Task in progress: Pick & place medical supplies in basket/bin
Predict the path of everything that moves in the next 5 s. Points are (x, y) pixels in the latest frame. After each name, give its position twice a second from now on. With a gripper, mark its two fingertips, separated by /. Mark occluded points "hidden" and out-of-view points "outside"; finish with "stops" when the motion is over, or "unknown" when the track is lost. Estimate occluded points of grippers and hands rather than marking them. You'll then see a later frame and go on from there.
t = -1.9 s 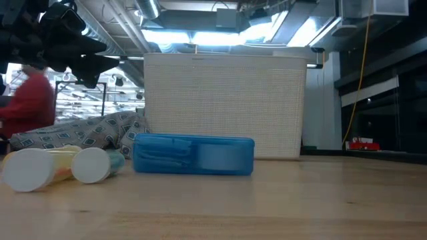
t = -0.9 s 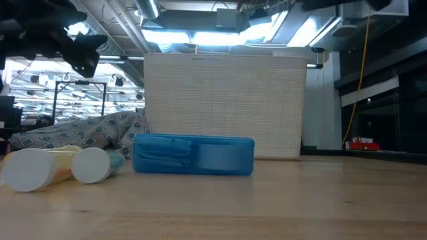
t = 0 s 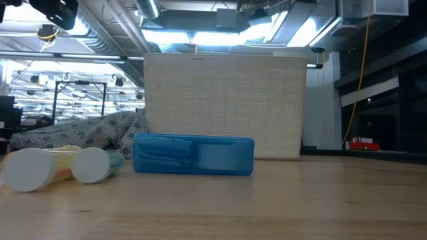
amber pill bottle with white cap: (41, 169) (41, 169) (41, 169) (41, 169) (41, 169) (40, 168) (39, 167) (38, 167) (37, 166) (40, 165) (49, 163)
left gripper: outside outside outside outside outside (0, 165)/(62, 145) (0, 178)/(67, 155) (0, 186)/(67, 162) (4, 188)/(63, 164) (18, 186)/(62, 164) (41, 167)/(68, 153)

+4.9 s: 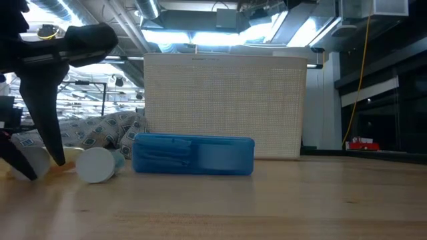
translucent yellow pill bottle: (41, 162) (39, 162) (38, 162) (37, 162) (35, 162) (34, 161) (32, 161) hidden hidden hidden hidden
amber pill bottle with white cap: (45, 163) (65, 163) stops
left gripper: (35, 179)/(61, 165) (67, 120)/(93, 103) (55, 126)/(88, 113) (43, 133)/(83, 123) (33, 141)/(76, 134) (26, 152)/(66, 145) (19, 163)/(57, 156) outside outside outside outside

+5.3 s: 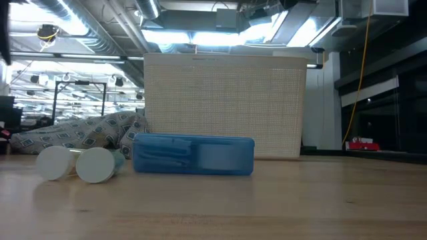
amber pill bottle with white cap: (63, 163) (63, 163) (45, 163) (54, 143) hidden hidden hidden hidden hidden hidden hidden
teal pill bottle with white cap: (100, 165) (100, 165) (100, 165) (100, 165) (100, 165) (100, 165) (100, 165) (100, 165) (100, 165) (100, 164) (92, 161)
left gripper: (0, 73)/(9, 65) (31, 124)/(80, 112) (25, 171)/(75, 166) (35, 146)/(75, 146) outside outside outside outside (21, 77)/(65, 68) (61, 145)/(110, 132) (68, 171)/(109, 157)

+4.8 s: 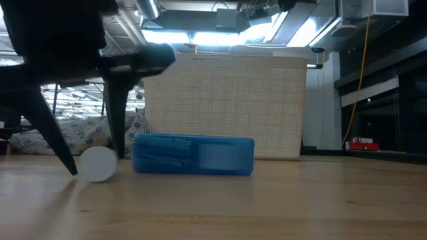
teal pill bottle with white cap: (99, 164) (82, 157) hidden hidden hidden hidden hidden hidden hidden hidden hidden
left gripper: (75, 175)/(121, 159) (57, 166)/(92, 153) outside outside outside outside (71, 42)/(85, 33) (81, 94)/(93, 79) (74, 120)/(88, 98) (71, 139)/(82, 115) (73, 153)/(79, 128)

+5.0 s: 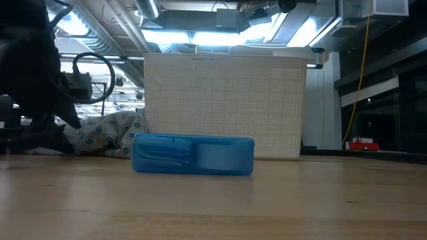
grey patterned hospital gown: (89, 136) (94, 135) (96, 135) (97, 135) (99, 127) (101, 119) (108, 92) (115, 55) (146, 23) (203, 21) (229, 38)
left gripper: (73, 153)/(79, 128) (97, 146)/(106, 118) (111, 142)/(122, 116) (112, 139)/(121, 123) (108, 117)/(113, 107) (103, 96)/(106, 91) (106, 54)/(108, 49) (107, 28)/(109, 23) outside outside outside

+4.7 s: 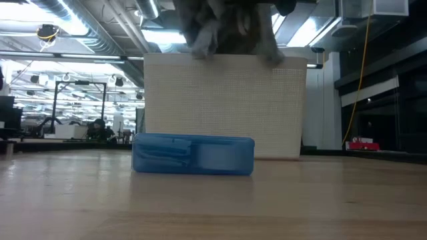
grey patterned hospital gown: (228, 23) (229, 48) (230, 72) (230, 97) (241, 122) (244, 127) stops

